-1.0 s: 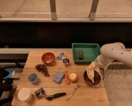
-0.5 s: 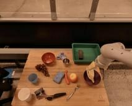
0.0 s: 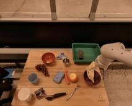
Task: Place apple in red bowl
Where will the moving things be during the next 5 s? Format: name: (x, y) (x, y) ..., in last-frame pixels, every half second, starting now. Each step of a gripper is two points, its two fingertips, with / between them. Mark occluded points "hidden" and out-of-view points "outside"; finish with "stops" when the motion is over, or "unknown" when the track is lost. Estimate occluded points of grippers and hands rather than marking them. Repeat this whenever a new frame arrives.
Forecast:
red-yellow apple: (73, 78) (73, 78) (73, 78) (73, 78) (73, 78) (73, 78) (73, 78) (73, 78) (73, 78) (74, 78) (74, 75)
robot's right gripper: (90, 69)/(105, 69) (90, 69)/(105, 69) (90, 69)/(105, 69) (89, 69)/(103, 68) (76, 69)/(89, 65) (74, 69)/(87, 65) (70, 72)/(82, 67) (68, 75)/(81, 71) (67, 79)/(79, 75) (70, 77)/(82, 74) (70, 78)/(81, 76)

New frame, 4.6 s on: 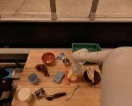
red-yellow apple: (74, 78) (74, 74) (75, 70) (76, 66) (70, 55) (64, 51) (63, 51) (54, 53) (47, 55) (47, 55) (49, 54)
robot's right gripper: (70, 77)/(82, 74) (71, 78)/(80, 76) (74, 77)/(76, 76) (76, 67)/(77, 67) (71, 55)/(71, 55) (65, 51)/(66, 51) (65, 52)/(65, 51) (55, 53)/(56, 53) (47, 56)/(48, 56) (44, 58)/(50, 54) (45, 57)/(53, 52)

